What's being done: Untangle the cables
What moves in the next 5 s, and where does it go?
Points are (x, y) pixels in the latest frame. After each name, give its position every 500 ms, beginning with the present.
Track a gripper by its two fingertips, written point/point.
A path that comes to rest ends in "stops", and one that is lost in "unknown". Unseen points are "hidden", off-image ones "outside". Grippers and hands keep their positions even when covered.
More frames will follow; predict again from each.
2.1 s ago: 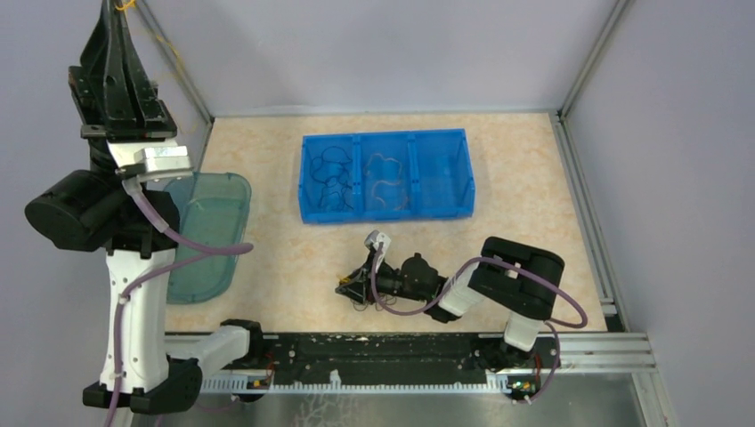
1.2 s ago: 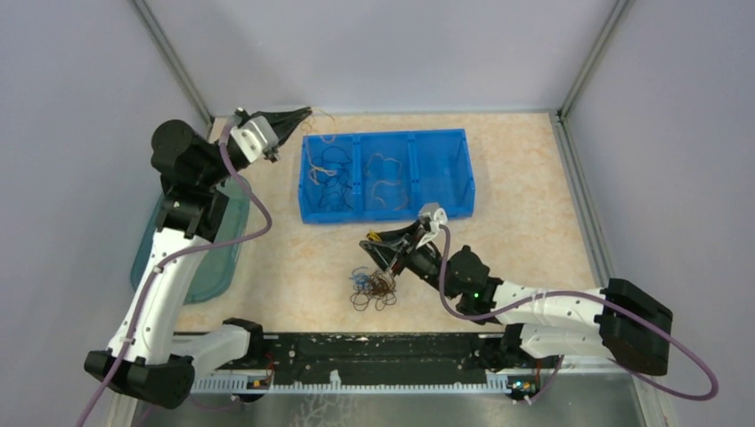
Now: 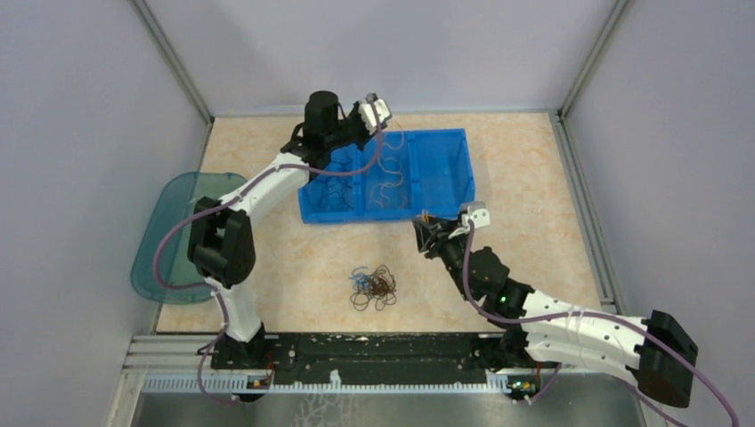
bunched yellow cable: (425, 218) (426, 206) (396, 182) (380, 188) stops
blue cable: (361, 282) (361, 282) (361, 282) (361, 282) (361, 282) (362, 282) (368, 281) (370, 282) (376, 282) (374, 267) (359, 231)
brown cable: (376, 287) (376, 287) (376, 287) (376, 287) (376, 287) (377, 287) (382, 287) (384, 286) (387, 285) (387, 282) (389, 278)
brown cable: (376, 288) (376, 288) (376, 288) (376, 288) (376, 288) (377, 289) (382, 289) (384, 288) (387, 288) (387, 285) (390, 280)
brown cable: (373, 291) (373, 291) (373, 291) (373, 291) (373, 291) (374, 293) (379, 292) (381, 291) (383, 291) (384, 288) (387, 283)
robot's left gripper: (386, 124)/(387, 125) (379, 135)/(386, 147) (317, 102)/(340, 129) (307, 132)/(329, 155) (309, 176)/(327, 200) (311, 219)/(320, 249) (341, 254)/(337, 285) (361, 267)/(356, 288) (365, 273)/(362, 287) (360, 274)/(360, 274) (329, 208)/(329, 208)
robot's right gripper: (415, 217)/(425, 214) (418, 207)/(429, 205) (382, 165)/(393, 163) (370, 159)/(387, 155) (364, 268)/(376, 255) (372, 288)/(376, 284) (383, 287)/(384, 287) (382, 284)/(382, 283) (386, 286)/(386, 285) (386, 285)/(386, 285) (394, 282)/(394, 282)

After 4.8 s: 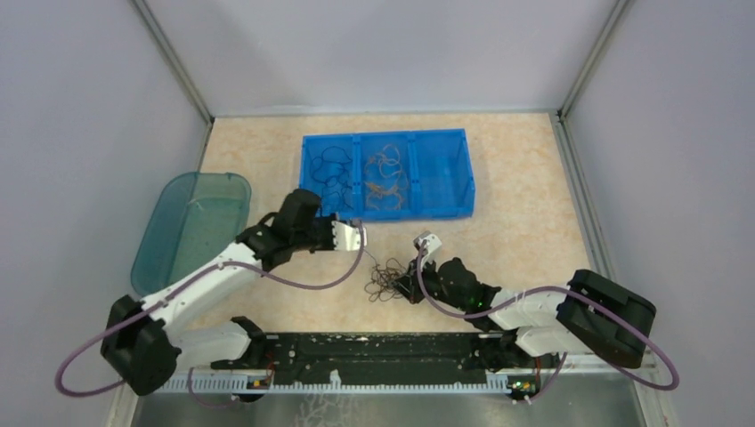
blue cable: (367, 249) (342, 194) (333, 174) (334, 180) stops
robot's left gripper: (338, 231)/(338, 231) (315, 165)/(315, 165) (326, 155)/(326, 155) (320, 153)/(320, 153) (310, 138)/(329, 165) (310, 156)/(327, 188) (323, 206)/(330, 238) (326, 227)/(330, 260) (336, 251)/(338, 282) (356, 255)/(358, 282) (361, 253)/(363, 278)
robot's right gripper: (390, 281)/(390, 280) (398, 282)/(401, 280) (394, 267)/(403, 261) (404, 264)/(416, 259) (405, 272)/(419, 267) (398, 266)/(409, 262) (391, 266)/(402, 259) (384, 293)/(391, 286) (377, 265)/(377, 264) (382, 262)/(383, 262) (381, 254)/(382, 254)

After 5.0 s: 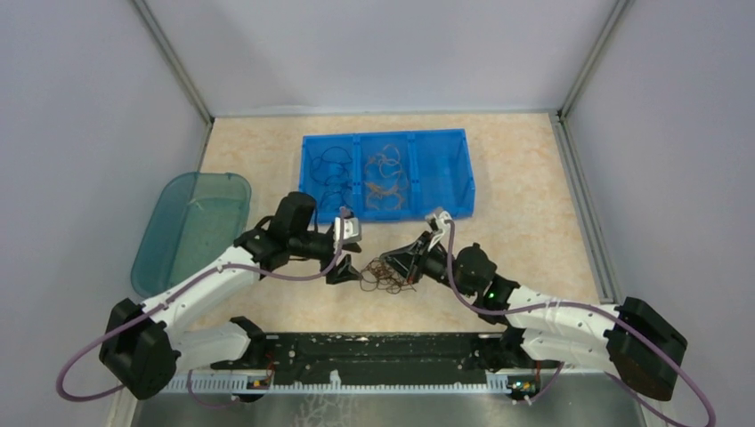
brown cable: (386, 272) (378, 269) (376, 265) (377, 264) (379, 257) (376, 235) (356, 211) (331, 191) (333, 187) (334, 182) (326, 168)
brown cable: (385, 276) (378, 276) (377, 277) (379, 276) (381, 275) (377, 273) (361, 268) (341, 271) (347, 279) (354, 276) (357, 276)
brown cable: (382, 277) (376, 277) (376, 278) (377, 277) (379, 276) (377, 276) (361, 272) (341, 275) (347, 283) (354, 283) (356, 285)
robot's left gripper: (362, 252)/(363, 278) (372, 244)/(373, 273) (374, 232)/(378, 260) (375, 234)/(375, 234) (367, 212)/(367, 212) (358, 177)/(358, 177) (342, 134)/(342, 134) (316, 92)/(316, 92) (316, 90)/(316, 90) (320, 75)/(320, 75) (304, 50)/(304, 50)
robot's right gripper: (381, 254)/(381, 254) (367, 235)/(368, 235) (364, 226)/(365, 226) (365, 223)/(365, 223) (379, 223)/(385, 205) (366, 245)/(380, 224) (350, 249)/(360, 237) (338, 264)/(348, 252) (361, 251)/(376, 231) (358, 241)/(376, 216) (336, 248)/(348, 229)

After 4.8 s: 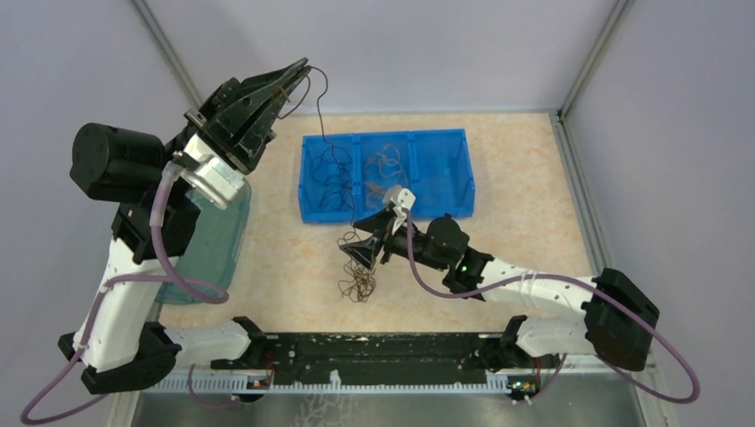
brown cable: (332, 177) (314, 148) (300, 129) (310, 133) (323, 141) (352, 164) (392, 155) (431, 146) (451, 142) (447, 146) (442, 158)
brown cable: (357, 274) (355, 282) stops
robot's left gripper: (308, 61)/(308, 61) (274, 12)/(274, 12) outside outside (294, 51)/(294, 51) (320, 73)/(320, 73) (359, 124)/(370, 174) (357, 190)/(356, 235) (344, 211)/(342, 255) (340, 212)/(339, 256) (337, 213)/(337, 256)
robot's right gripper: (340, 245)/(352, 224) (336, 264)/(345, 252) (348, 286)/(356, 276) (348, 254)/(363, 234) (354, 231)/(371, 200) (343, 205)/(345, 201) (405, 147)/(405, 147) (449, 117)/(450, 117) (441, 105)/(442, 105) (441, 102)/(441, 102) (433, 112)/(434, 111)

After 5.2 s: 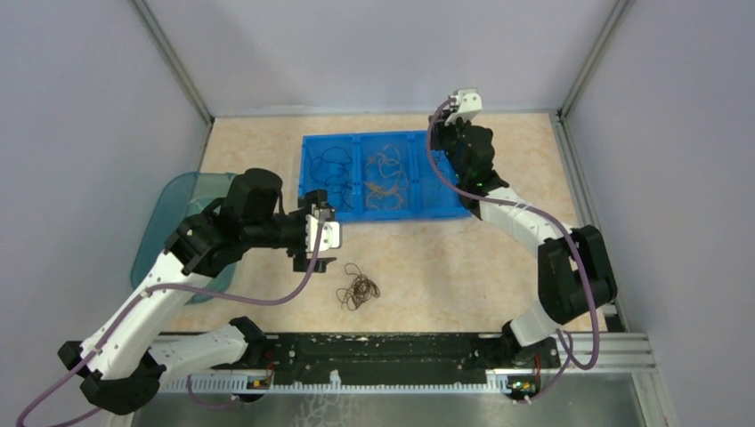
brown cable: (359, 287) (359, 287) (359, 287) (359, 284) (359, 281) (361, 272) (361, 262) (362, 252) (369, 234) (361, 206) (334, 146)
brown cable: (357, 289) (357, 289) (357, 289) (358, 288) (358, 287) (360, 279) (360, 273) (361, 267) (371, 272) (379, 276) (378, 281)
robot's left gripper: (337, 214)/(337, 257) (331, 215)/(335, 255) (328, 254)/(330, 285) (346, 264)/(344, 281) (352, 264)/(349, 276) (357, 253)/(357, 253) (360, 249)/(360, 249) (365, 233)/(365, 233) (365, 201)/(365, 201) (346, 126)/(346, 126) (300, 57)/(300, 57)
robot's right gripper: (431, 116)/(431, 116) (422, 143)/(447, 140) (395, 218)/(410, 209) (408, 220)/(421, 214) (408, 221)/(419, 215) (400, 233)/(414, 224) (354, 259)/(365, 238) (343, 247)/(348, 238) (350, 253)/(355, 245) (364, 263)/(370, 256) (370, 269)/(377, 263)

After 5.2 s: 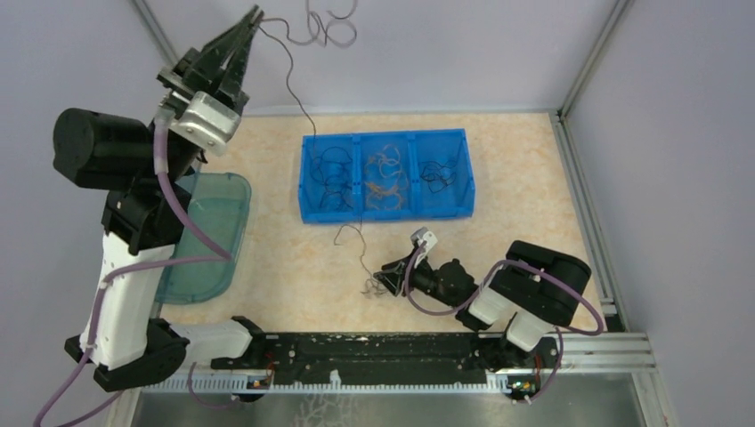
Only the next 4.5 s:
brown cable: (322, 112) (303, 108) (303, 120) (298, 113) (274, 75) (271, 70) (317, 121) (361, 179) (381, 210) (377, 198)
brown cable: (377, 284) (315, 240) (330, 251) (368, 277) (377, 280) (375, 282) (364, 285) stops
robot's left gripper: (260, 9)/(260, 9) outside (238, 11)/(238, 11) (245, 19)/(245, 19) outside outside (287, 55)/(287, 55) (348, 135)/(348, 135) (368, 164)/(368, 164) (374, 167)/(374, 167)
robot's right gripper: (374, 273)/(381, 266) (372, 271)/(384, 260) (322, 234)/(336, 212) (321, 237)/(322, 237) (350, 255)/(350, 255) (358, 261)/(361, 258) (351, 246)/(369, 223) (366, 227)/(389, 194) (355, 202)/(379, 171) (360, 186)/(368, 176)

